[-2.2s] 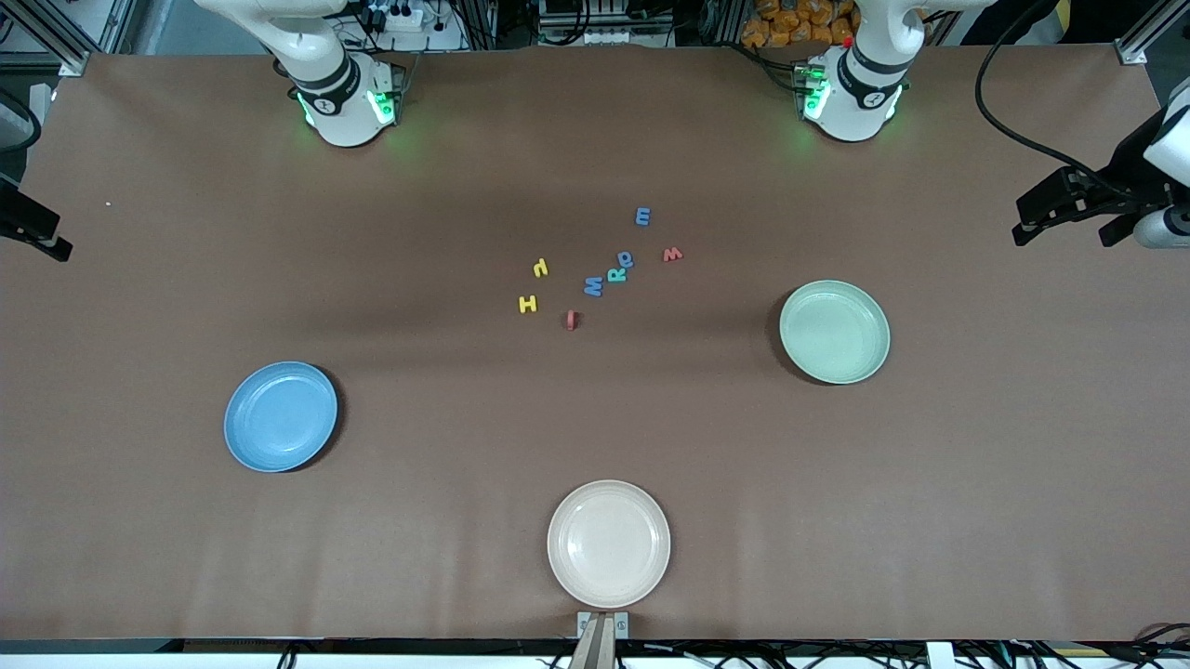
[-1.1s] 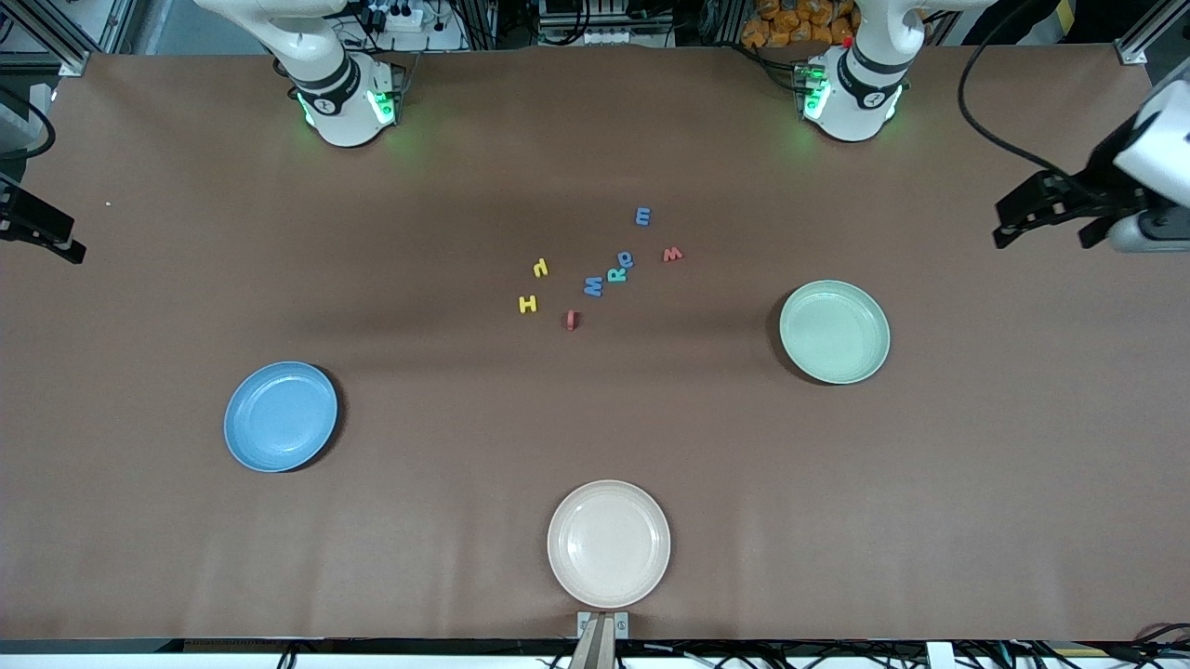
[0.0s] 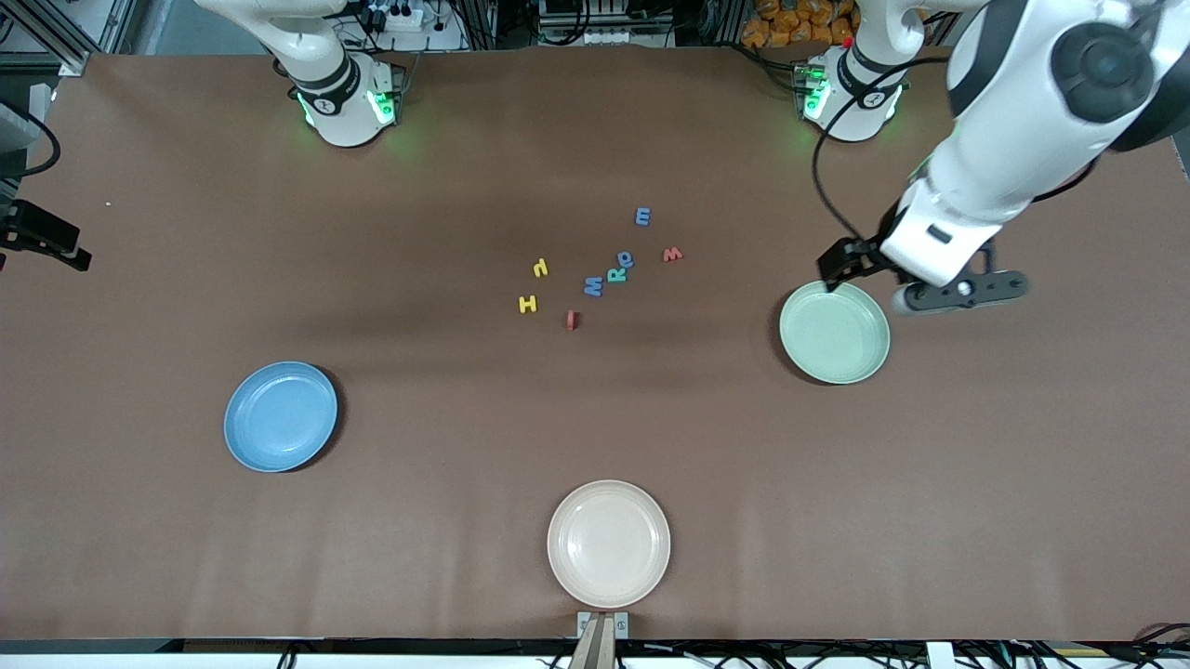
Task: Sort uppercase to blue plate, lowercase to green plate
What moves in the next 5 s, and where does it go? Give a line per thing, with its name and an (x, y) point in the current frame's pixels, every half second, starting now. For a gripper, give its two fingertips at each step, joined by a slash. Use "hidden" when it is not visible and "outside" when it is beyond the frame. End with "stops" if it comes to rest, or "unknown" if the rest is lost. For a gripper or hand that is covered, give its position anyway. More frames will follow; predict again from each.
robot's left gripper: (829, 287)/(894, 278) (756, 292)/(812, 276) (694, 299)/(743, 279) (656, 305)/(699, 284) (646, 280)/(686, 260) (647, 264)/(687, 248) (653, 252)/(693, 244) (658, 259)/(698, 255) (660, 259)/(698, 255) (651, 256)/(687, 252) (656, 255)/(685, 252)
robot's right gripper: (10, 266)/(89, 265) (19, 274)/(96, 273) (23, 293)/(93, 296) (24, 297)/(92, 303) (27, 307)/(93, 313) stops

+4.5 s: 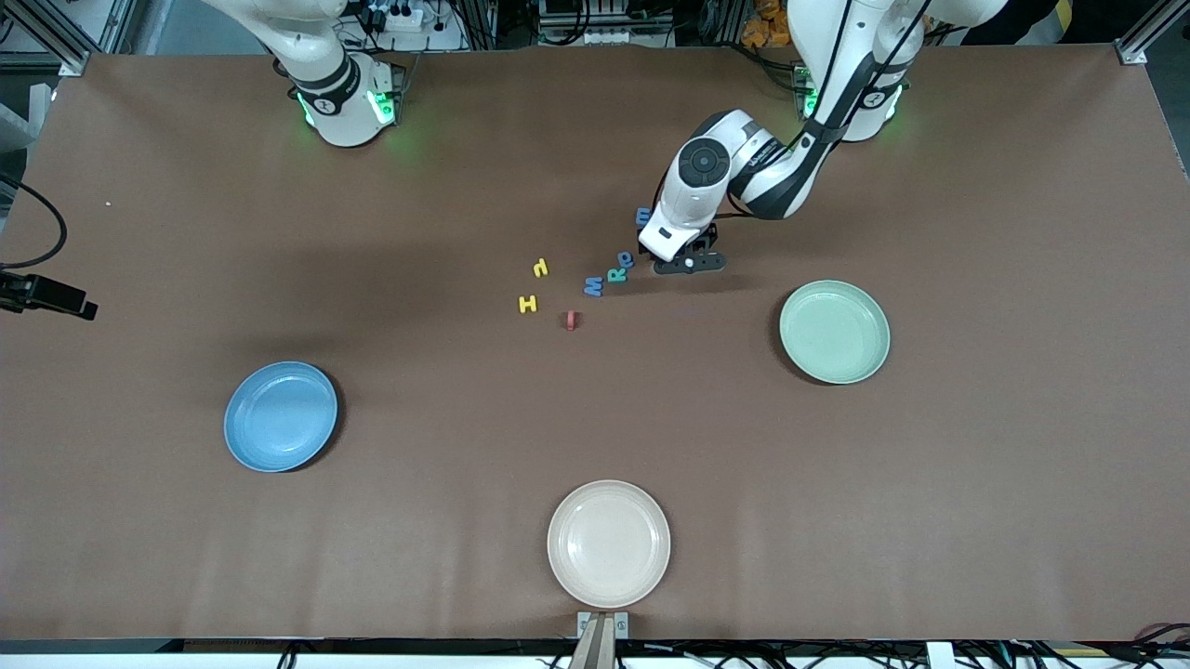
robot's left gripper: (651, 256)/(687, 252) (657, 255)/(683, 253) (661, 254)/(678, 253) (678, 253)/(695, 251) (726, 276)/(745, 275) (792, 299)/(812, 301) (802, 309)/(820, 310) (796, 312)/(833, 315) (800, 314)/(851, 317) (811, 295)/(865, 299) (784, 287)/(838, 285)
robot's right gripper: (28, 307)/(94, 314) (28, 307)/(94, 314) (28, 307)/(94, 314) (33, 308)/(99, 315) (153, 331)/(216, 339) (307, 331)/(367, 338) (440, 320)/(494, 330) (509, 311)/(558, 322) (535, 307)/(583, 318) stops

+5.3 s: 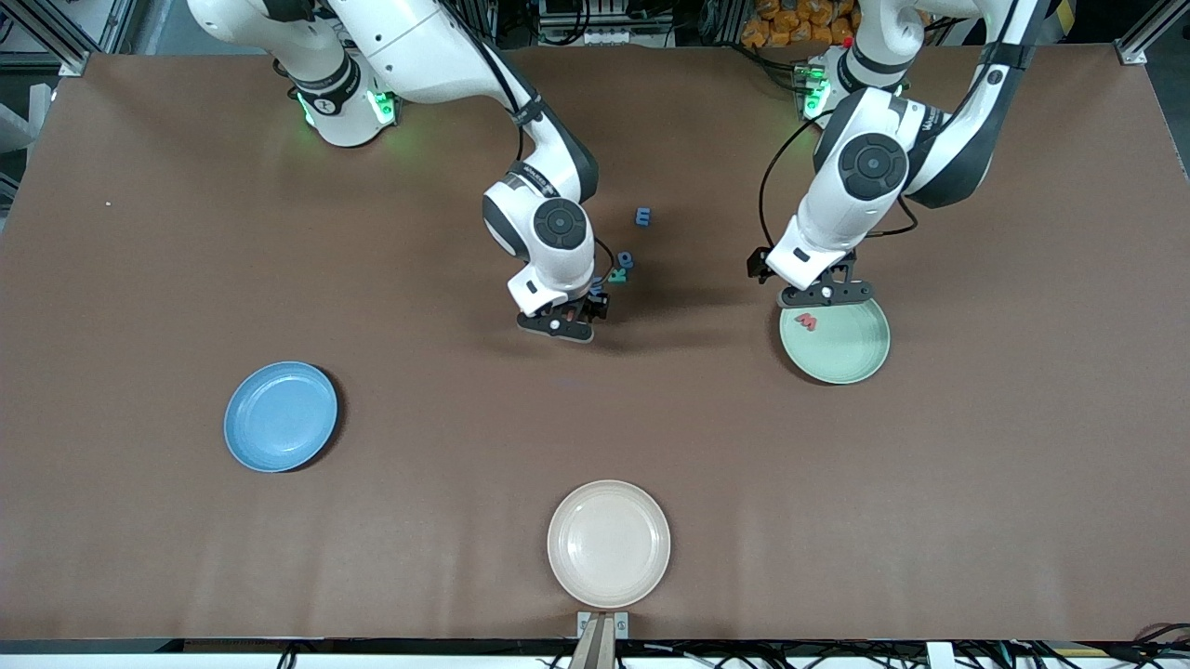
red letter Q: (573, 320) hidden hidden hidden hidden hidden (275, 418) (265, 424) stops
robot's left gripper: (763, 281)/(816, 276) (742, 272)/(795, 268) (717, 274)/(769, 268) (678, 267)/(726, 261) (644, 243)/(692, 240) (631, 231)/(676, 230) (627, 223)/(669, 223) (628, 223)/(666, 223) stops
robot's right gripper: (548, 309)/(588, 317) (568, 314)/(574, 315) (556, 334)/(561, 336) (445, 380)/(450, 383) (300, 409)/(304, 412) (236, 411)/(240, 415) (255, 411)/(261, 416) (240, 397)/(273, 422) (245, 399)/(289, 426) (259, 408)/(306, 429) (295, 407)/(345, 422)

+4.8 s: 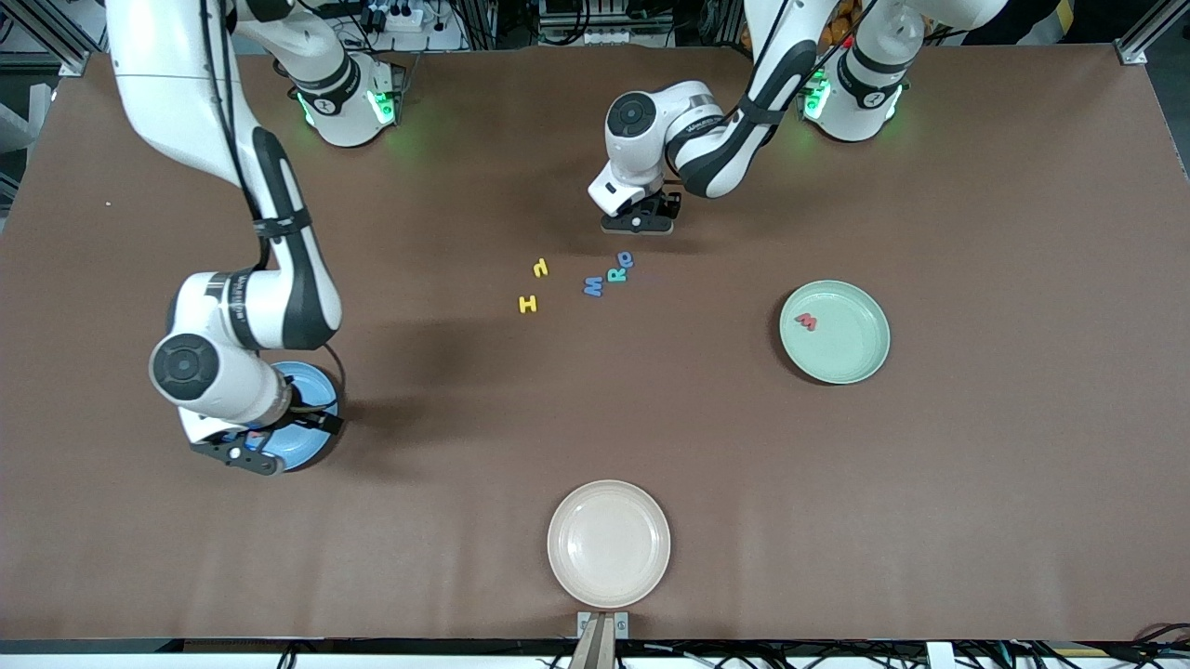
robot's left gripper: (629, 221)/(659, 222) (630, 221)/(656, 222) (631, 221)/(651, 222) (634, 221)/(647, 221) (634, 221)/(647, 221) (649, 218)/(662, 218) (663, 227)/(676, 228) (723, 261)/(737, 262) (803, 290)/(818, 293) (837, 300)/(854, 304) (824, 301)/(864, 310)
robot's right gripper: (281, 408)/(330, 425) (314, 401)/(364, 415) (328, 396)/(378, 409) (327, 396)/(377, 410) (323, 396)/(373, 411) (325, 396)/(375, 411) (368, 383)/(416, 402) (497, 339)/(542, 359) (556, 301)/(601, 317) (600, 262)/(644, 274) (605, 259)/(648, 270)

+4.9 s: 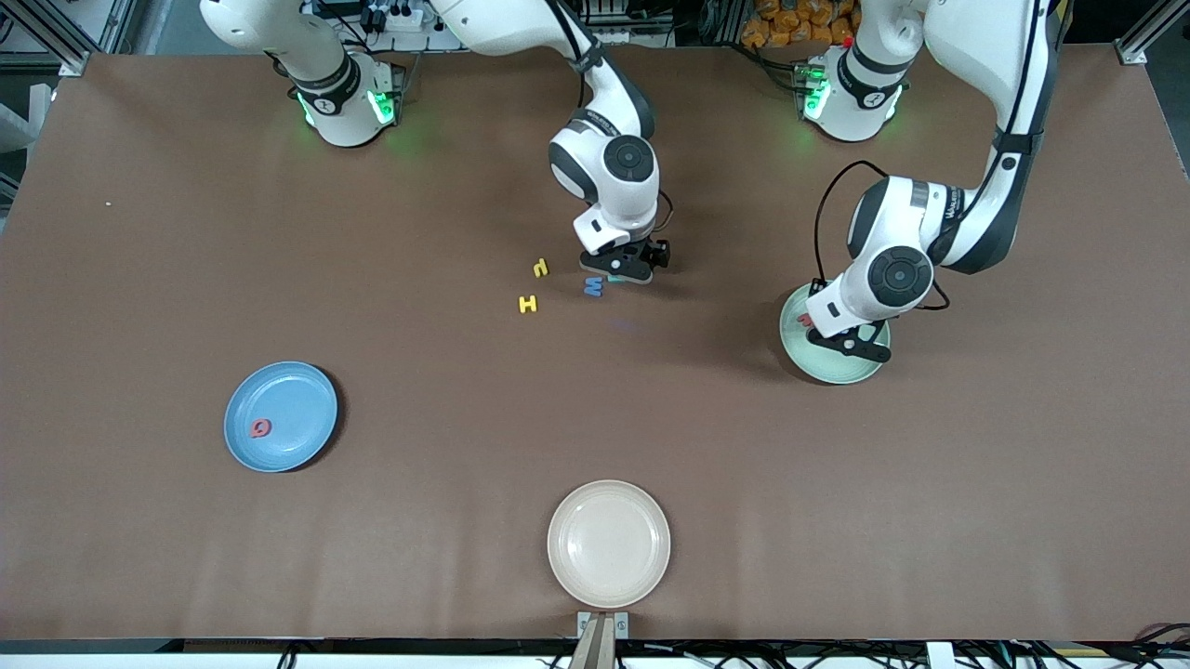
robot's left gripper: (825, 300)/(863, 309) (794, 303)/(835, 308) (733, 301)/(776, 298) (714, 307)/(757, 303) stops
robot's right gripper: (606, 256)/(649, 267) (602, 271)/(644, 282) (598, 276)/(642, 281) (594, 272)/(638, 277) (590, 277)/(635, 281) (589, 278)/(633, 283) (591, 277)/(636, 281) (596, 275)/(640, 280) (610, 280)/(633, 282) (612, 282)/(630, 284) (565, 338)/(584, 342)

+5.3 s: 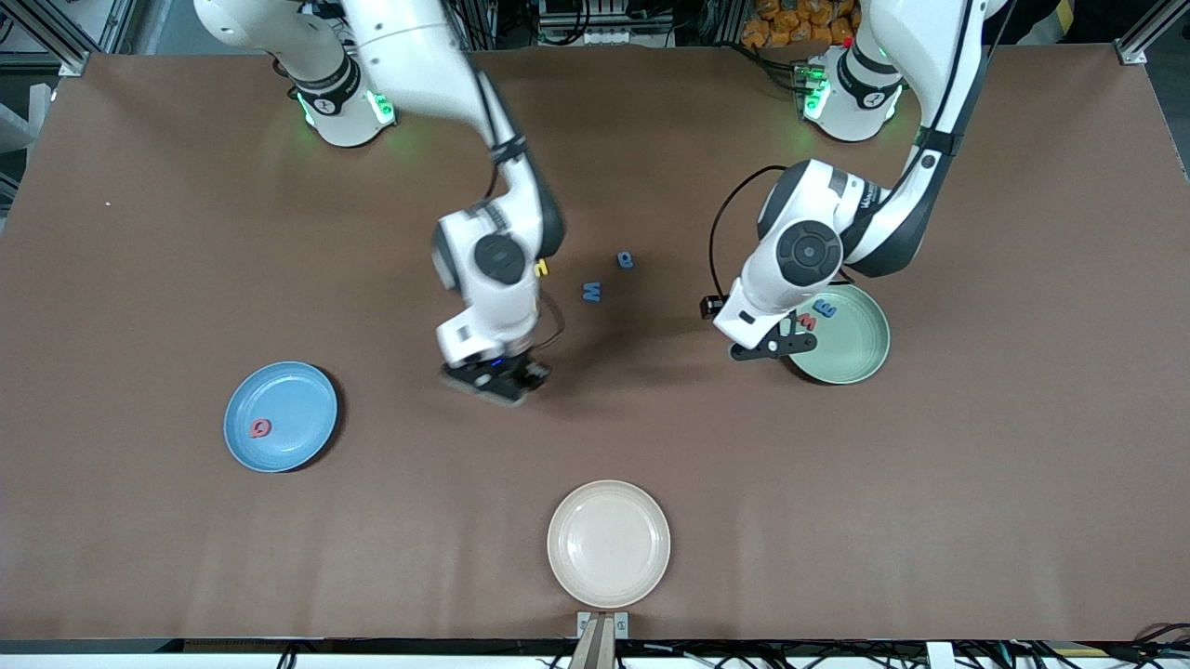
robot's left gripper: (714, 316)/(758, 309) (647, 297)/(690, 289) (615, 275)/(655, 266) (615, 270)/(652, 260) (610, 271)/(646, 262) (607, 271)/(640, 262) (604, 266)/(635, 259) (607, 267)/(638, 261) (611, 262)/(641, 257) (613, 261)/(632, 258) (615, 262)/(628, 261)
robot's right gripper: (497, 384)/(515, 391) (356, 420)/(376, 428) (274, 424)/(294, 432) (254, 419)/(290, 433) (250, 415)/(300, 435) (260, 416)/(310, 434) (277, 412)/(328, 428) (278, 411)/(329, 427) (265, 413)/(317, 426) (223, 415)/(276, 424) (227, 415)/(281, 424)

